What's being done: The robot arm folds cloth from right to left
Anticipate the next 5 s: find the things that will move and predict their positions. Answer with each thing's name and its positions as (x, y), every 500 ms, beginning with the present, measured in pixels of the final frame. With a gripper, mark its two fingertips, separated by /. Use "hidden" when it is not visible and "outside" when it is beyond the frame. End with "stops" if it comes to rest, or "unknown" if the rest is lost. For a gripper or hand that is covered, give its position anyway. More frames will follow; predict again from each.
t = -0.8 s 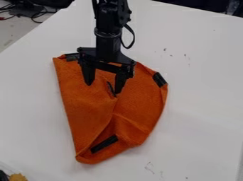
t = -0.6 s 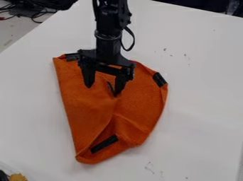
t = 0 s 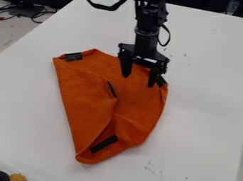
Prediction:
orange cloth: (107, 101) (107, 101) (107, 101) (110, 100) (112, 99) (114, 98) (110, 100) (101, 105) (98, 107) stops
black robot gripper: (126, 77)/(150, 87) (136, 70)/(161, 78) (141, 62)/(167, 67) (146, 68)/(168, 72) (150, 74)/(168, 78) (154, 79)/(166, 82) (153, 78)/(157, 79) (119, 70)/(123, 70) (92, 85)/(96, 85) (78, 76)/(97, 79) (69, 71)/(98, 76)

